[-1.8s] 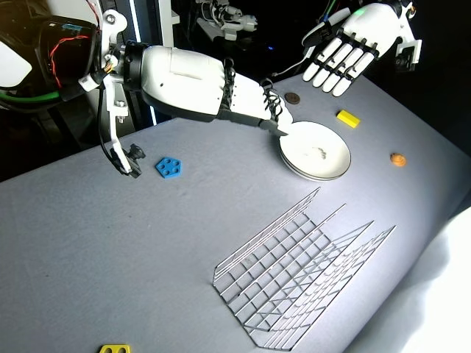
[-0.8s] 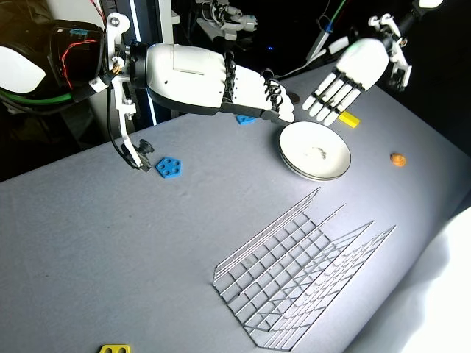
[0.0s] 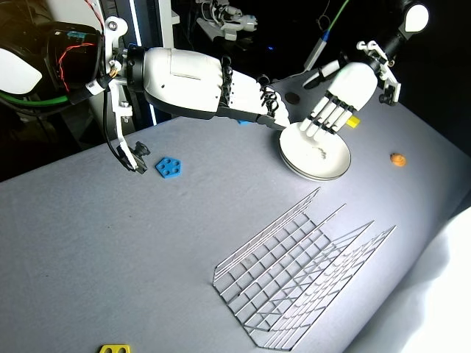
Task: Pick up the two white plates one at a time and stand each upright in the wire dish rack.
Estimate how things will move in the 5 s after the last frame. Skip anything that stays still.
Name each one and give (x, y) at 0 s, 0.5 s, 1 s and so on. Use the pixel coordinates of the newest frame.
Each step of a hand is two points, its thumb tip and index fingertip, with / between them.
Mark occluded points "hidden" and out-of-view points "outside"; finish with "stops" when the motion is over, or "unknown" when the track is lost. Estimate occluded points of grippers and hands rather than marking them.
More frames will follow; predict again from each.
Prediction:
white plate: (315, 149) (315, 149) (315, 149) (315, 150) (311, 152) (305, 156) stops
left robot hand: (204, 108)/(283, 114) (203, 110)/(283, 113) (203, 111)/(282, 113) (203, 119)/(282, 109) (206, 132)/(283, 104) (214, 144)/(288, 118) (231, 159)/(301, 132) (250, 167)/(318, 141) (265, 171)/(325, 148) (280, 174)/(332, 154) (284, 173)/(324, 160)
right robot hand: (305, 87)/(302, 129) (308, 90)/(306, 132) (311, 94)/(310, 136) (312, 96)/(312, 139) (304, 99)/(305, 142) (291, 101)/(294, 146) (290, 101)/(298, 150) stops

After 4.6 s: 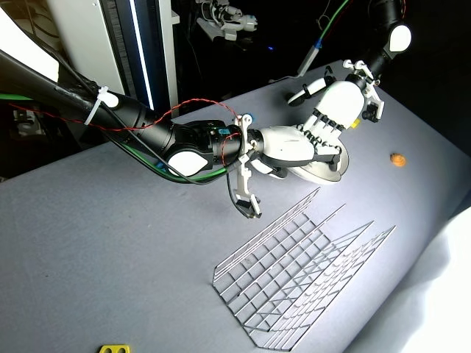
white plate: (307, 157) (305, 155) (304, 153) (302, 149) (296, 137) (294, 120) (296, 130) (302, 164) (312, 199) (326, 230) (322, 247)
left robot hand: (283, 175)/(333, 155) (284, 172)/(323, 159) (282, 168)/(320, 155) (281, 157)/(318, 146) (278, 135)/(316, 133) (280, 113)/(317, 123) (282, 121)/(320, 133) (282, 152)/(327, 158) (290, 184)/(341, 186) (305, 213)/(357, 216) (305, 223)/(355, 236)
right robot hand: (288, 103)/(299, 151) (290, 102)/(301, 149) (303, 98)/(314, 141) (316, 87)/(329, 131) (329, 73)/(345, 119) (332, 67)/(349, 114) (330, 67)/(344, 117) (326, 75)/(340, 121) (321, 83)/(338, 126) (319, 86)/(335, 133) (321, 90)/(336, 137)

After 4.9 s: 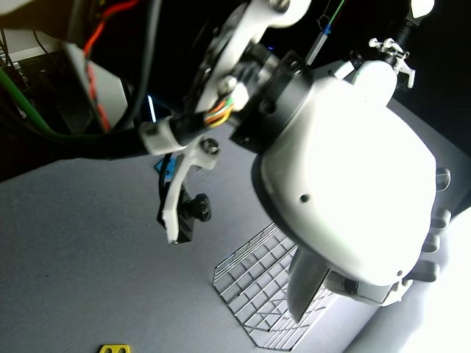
white plate: (320, 246) (329, 251) (301, 236) (304, 249) (305, 261) (296, 266) (286, 271) (279, 276) (277, 279) (277, 280) (283, 282)
left robot hand: (302, 222)/(353, 235) (313, 224)/(361, 243) (285, 214)/(333, 228) (289, 227)/(334, 241) (290, 239)/(334, 252) (282, 244)/(325, 257) (274, 250)/(315, 261) (267, 256)/(308, 267) (264, 260)/(305, 271) (263, 262)/(304, 272) (268, 260)/(308, 270)
right robot hand: (321, 90)/(336, 136) (321, 93)/(336, 140) (321, 98)/(336, 143) stops

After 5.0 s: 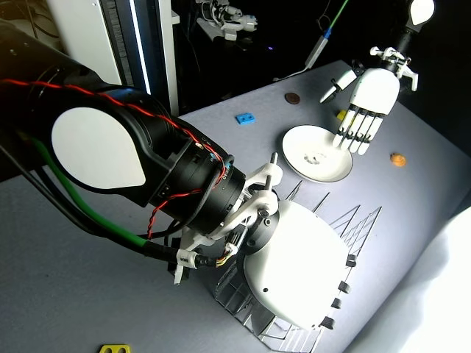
white plate: (283, 282) (284, 283) (287, 284) (289, 286) stops
white plate: (317, 154) (317, 154) (317, 154) (317, 154) (317, 154) (317, 154) hidden hidden (318, 142) stops
left robot hand: (268, 260)/(308, 270) (269, 261)/(309, 269) (270, 262)/(313, 270) (271, 263)/(327, 273) (272, 263)/(339, 275) (279, 265)/(367, 279) (327, 211)/(431, 215) (311, 166)/(409, 146) (288, 145)/(371, 109) (284, 148)/(350, 115) (282, 147)/(342, 127)
right robot hand: (321, 101)/(336, 146) (321, 101)/(335, 146) (320, 101)/(335, 146) (320, 101)/(335, 146) (320, 101)/(335, 146) (320, 101)/(335, 146) (320, 101)/(334, 146) (316, 99)/(328, 144) (313, 97)/(323, 143) stops

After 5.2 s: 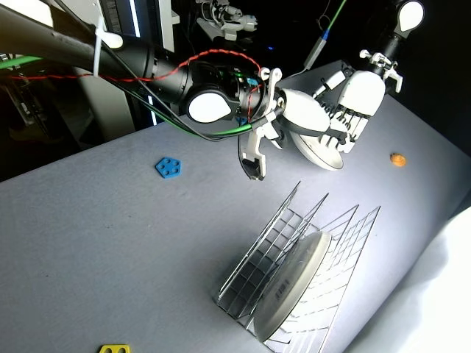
white plate: (315, 141) (316, 141) (316, 140) (315, 140) (310, 144) (309, 136) (316, 118) (325, 124) (341, 124) (329, 139) (323, 144)
left robot hand: (281, 147)/(339, 132) (292, 151)/(337, 141) (295, 154)/(333, 145) (295, 152)/(329, 145) (289, 153)/(324, 147) (290, 138)/(327, 135) (298, 115)/(336, 113) (304, 118)/(346, 119) (316, 121)/(361, 123) (309, 131)/(348, 138) (304, 134)/(342, 144)
right robot hand: (313, 97)/(322, 143) (310, 99)/(323, 143) (309, 100)/(323, 143) (308, 99)/(325, 141) (314, 99)/(330, 143) (326, 92)/(340, 144) (341, 79)/(345, 140) (335, 81)/(344, 142) (330, 85)/(342, 141) (327, 89)/(341, 141) (325, 91)/(341, 140)

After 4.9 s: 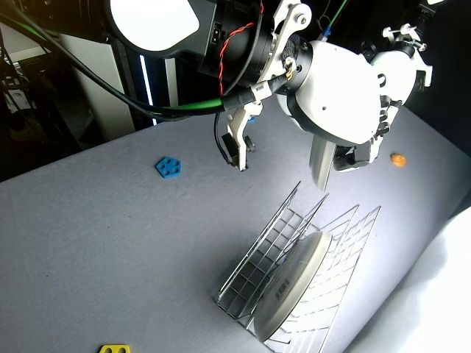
white plate: (292, 286) (292, 286) (292, 286) (292, 286) (294, 287) (296, 289) (298, 290) (302, 292) (305, 293) (313, 294) (318, 293)
white plate: (325, 140) (312, 162) (306, 182) (302, 197) (296, 207) (289, 216) (287, 221) (281, 226) (283, 227) (286, 230) (287, 232)
wire dish rack: (297, 272) (297, 272) (297, 272) (297, 272) (297, 272) (297, 272) (297, 272) (295, 271) (298, 272) (304, 274) (308, 275)
left robot hand: (306, 130)/(345, 139) (296, 148)/(331, 163) (290, 167)/(326, 184) (286, 181)/(322, 197) (280, 191)/(315, 206) (274, 201)/(309, 215) (271, 205)/(306, 219) (267, 210)/(301, 224) (269, 210)/(304, 224) (269, 210)/(314, 223) (270, 209)/(325, 221)

